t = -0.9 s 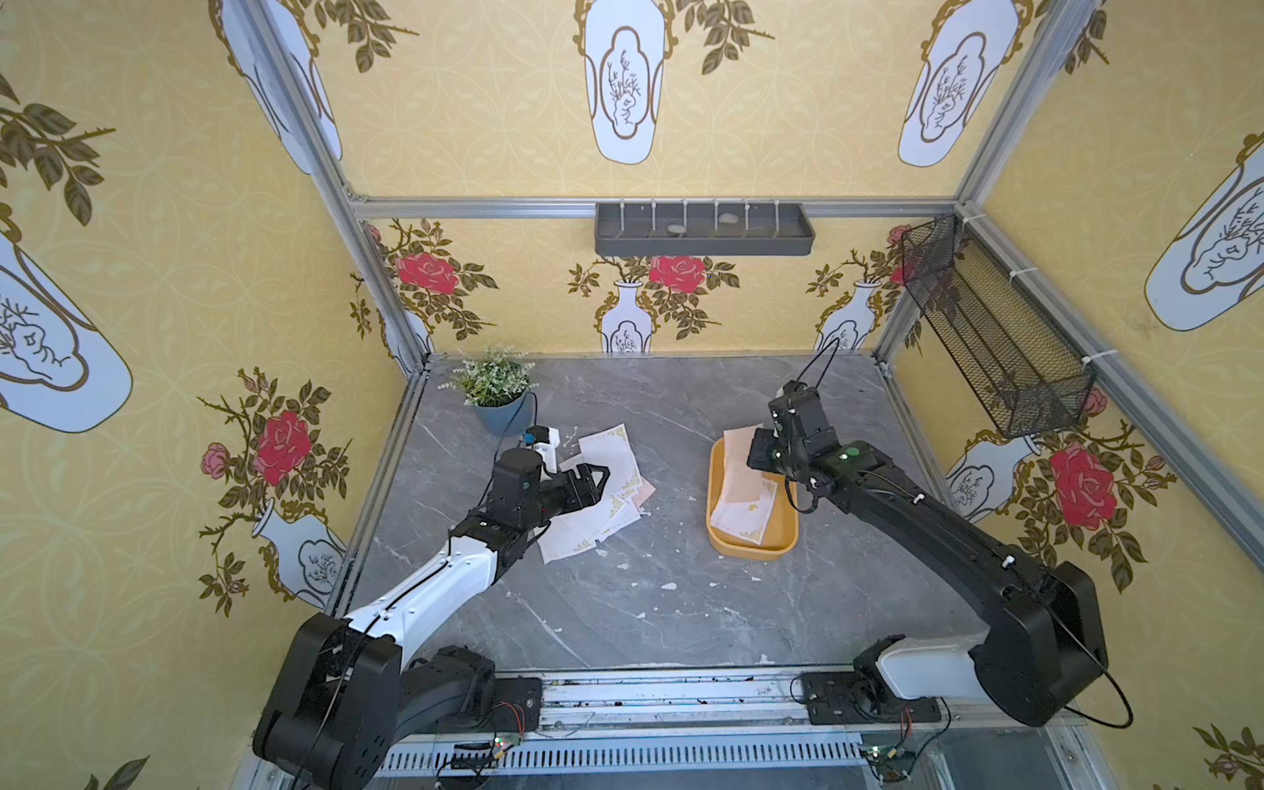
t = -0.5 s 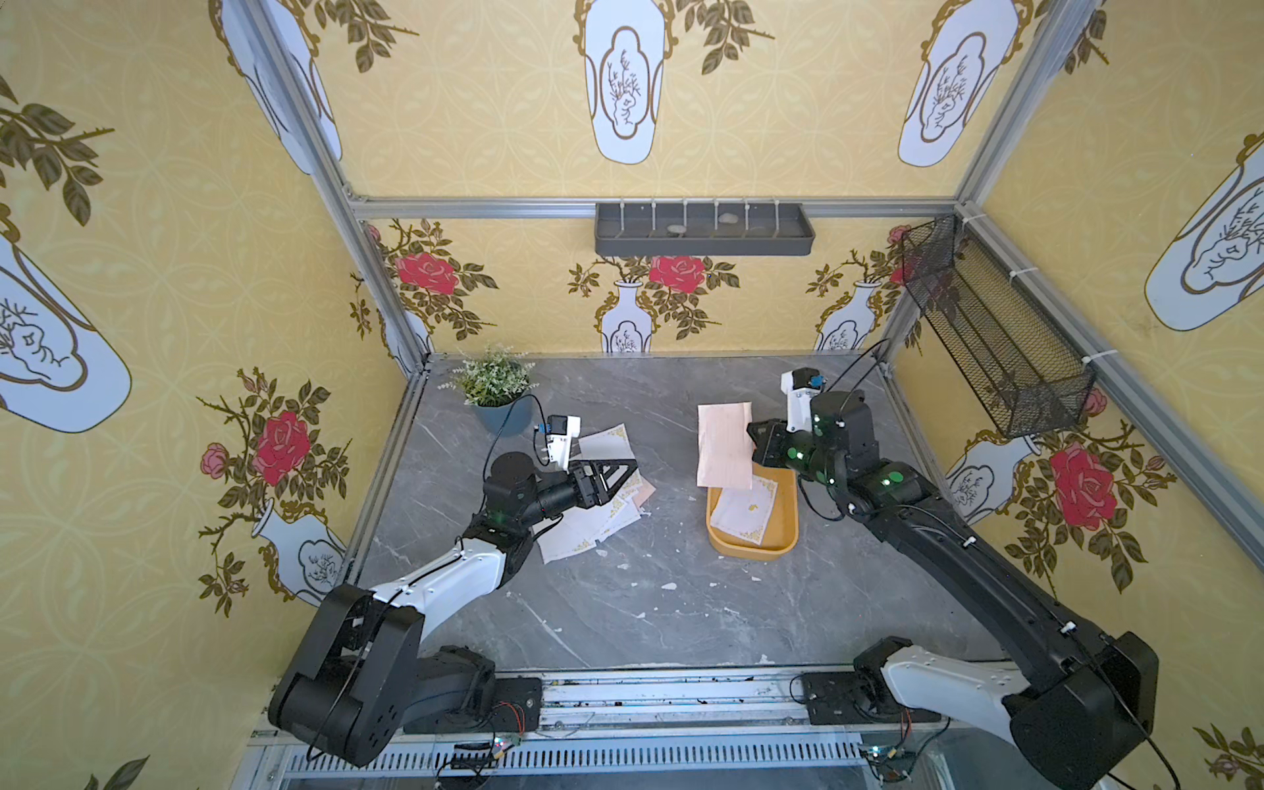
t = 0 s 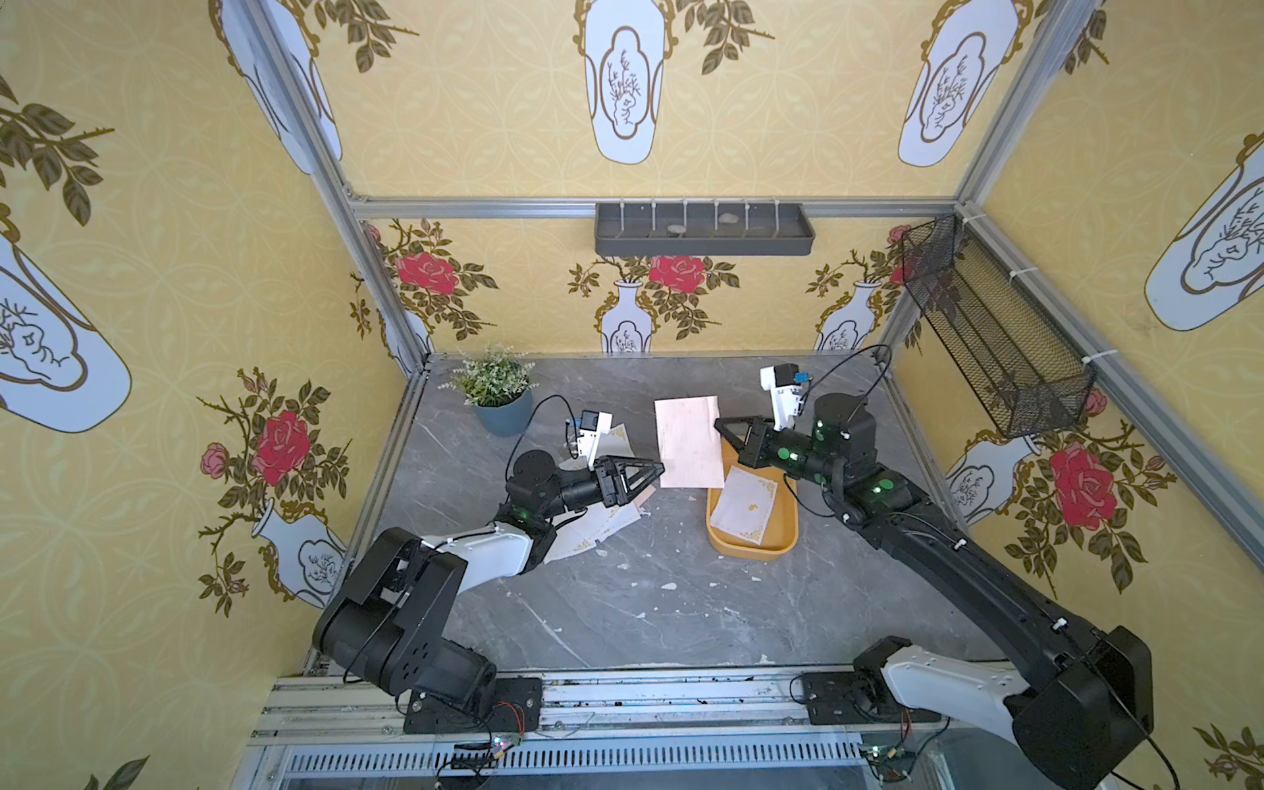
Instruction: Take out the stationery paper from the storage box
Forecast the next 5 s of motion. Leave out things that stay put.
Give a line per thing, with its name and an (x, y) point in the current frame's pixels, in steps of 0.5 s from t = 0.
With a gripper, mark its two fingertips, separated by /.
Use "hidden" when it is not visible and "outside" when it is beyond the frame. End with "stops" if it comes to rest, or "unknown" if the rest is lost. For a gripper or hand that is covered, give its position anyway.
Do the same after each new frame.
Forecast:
pink paper sheet: (689, 442) (677, 444) (674, 446) (598, 452) (580, 476) (575, 487) stops
white paper sheet: (743, 506) (743, 506) (743, 506) (743, 506) (743, 506) (744, 504) (745, 502) (745, 495) (733, 472) (713, 462) (690, 457)
robot's left gripper: (653, 463)/(663, 468) (661, 463)/(665, 465) (661, 464)/(662, 464) (593, 463)/(594, 463) (573, 491)/(574, 490) (546, 500)/(569, 486) (519, 499)/(551, 482) (524, 501)/(555, 484) (591, 484)/(607, 470) (649, 468)/(656, 458) (672, 462)/(676, 457)
robot's right gripper: (715, 423)/(716, 423) (703, 425)/(703, 425) (697, 426)/(711, 425) (711, 423)/(742, 427) (734, 459)/(770, 468) (740, 484)/(776, 494) (743, 494)/(771, 503) (750, 494)/(760, 497) (736, 462)/(745, 464) (697, 448)/(707, 450) (675, 449)/(684, 451)

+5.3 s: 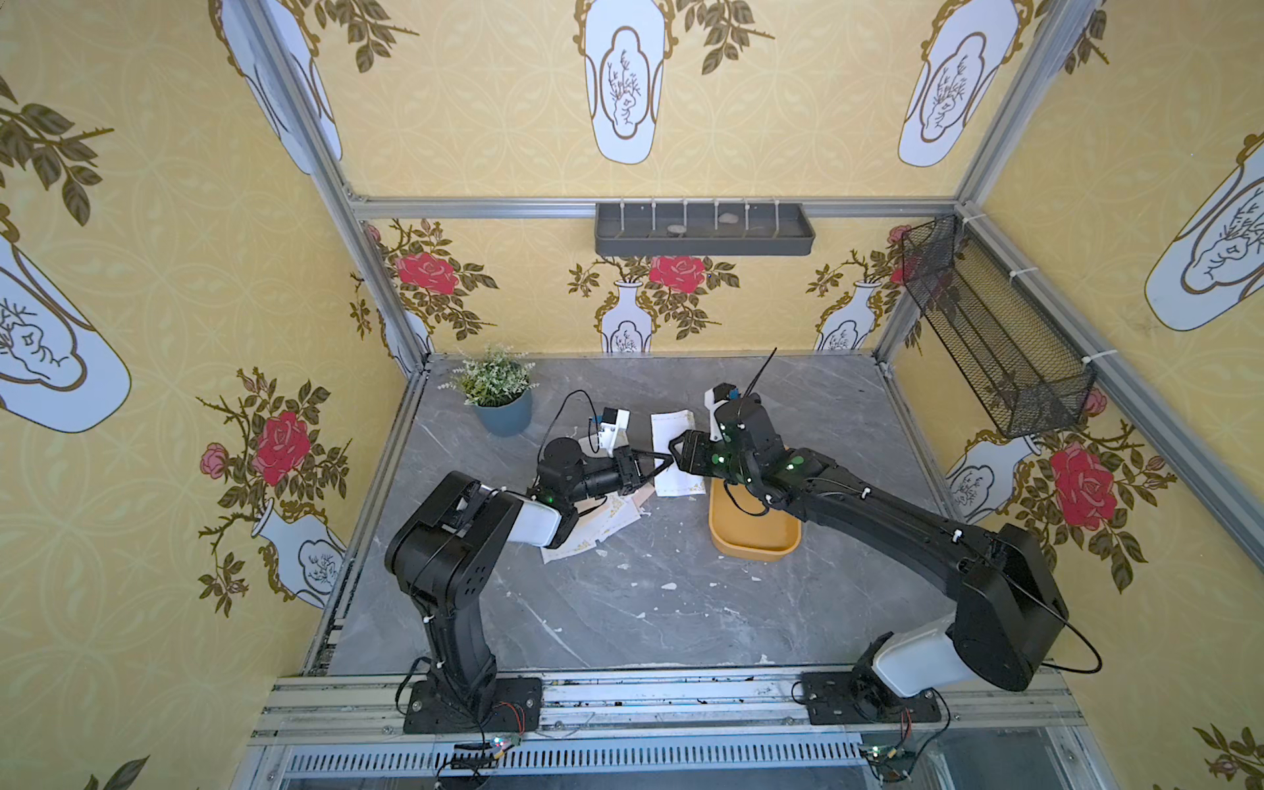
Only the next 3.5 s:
white paper sheet: (675, 454) (615, 467) (606, 478) stops
robot's left gripper: (671, 459)/(671, 459) (622, 472)/(622, 472) (574, 499)/(597, 487) (518, 483)/(569, 475) (458, 494)/(516, 485) (421, 507)/(475, 490) (444, 479)/(494, 469) (447, 473)/(497, 465)
robot's right gripper: (670, 445)/(693, 449) (693, 448)/(721, 452) (691, 454)/(723, 459) (725, 442)/(774, 448) (812, 485)/(865, 492) (839, 469)/(891, 482) (854, 476)/(903, 493) (841, 481)/(888, 495)

